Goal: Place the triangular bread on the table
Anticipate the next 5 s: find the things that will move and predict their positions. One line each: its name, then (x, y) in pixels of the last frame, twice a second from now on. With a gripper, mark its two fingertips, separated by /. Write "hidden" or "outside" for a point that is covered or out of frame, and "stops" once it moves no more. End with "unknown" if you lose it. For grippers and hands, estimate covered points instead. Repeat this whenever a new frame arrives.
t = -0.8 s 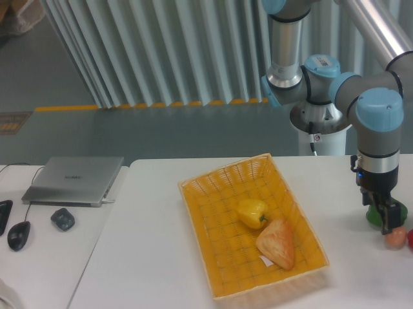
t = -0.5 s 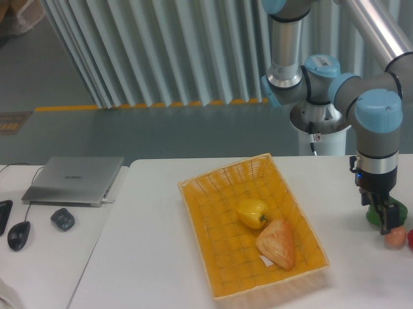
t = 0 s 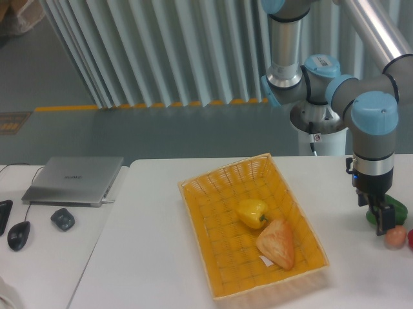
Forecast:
triangular bread: (277, 243) (277, 243) (277, 243) (277, 243) (277, 243) (277, 243) (276, 244) (276, 245) (275, 246) (279, 241) (286, 225)
gripper: (381, 233)/(363, 206) (380, 233)/(362, 206) (373, 233)/(352, 209) (318, 235)/(289, 216) (291, 231)/(260, 217) (298, 233)/(265, 224) (291, 238)/(259, 230) (290, 242)/(258, 233) (287, 245)/(265, 239) (283, 241)/(273, 238) (292, 221)/(282, 218)

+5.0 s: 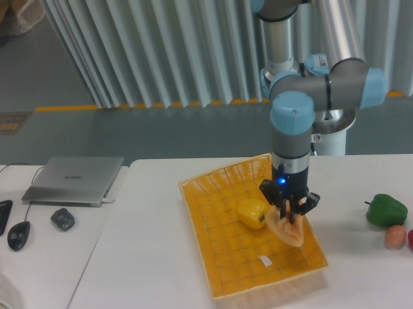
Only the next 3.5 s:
triangular bread: (286, 225) (316, 213) (351, 227) (371, 236) (362, 245) (350, 254) stops
gripper: (292, 221)/(282, 218) (321, 211)/(312, 205) (362, 220)/(353, 214) (376, 235)/(364, 229) (378, 234)/(359, 223) (381, 236)/(350, 218) (369, 238)/(339, 219) (358, 222)/(329, 202)

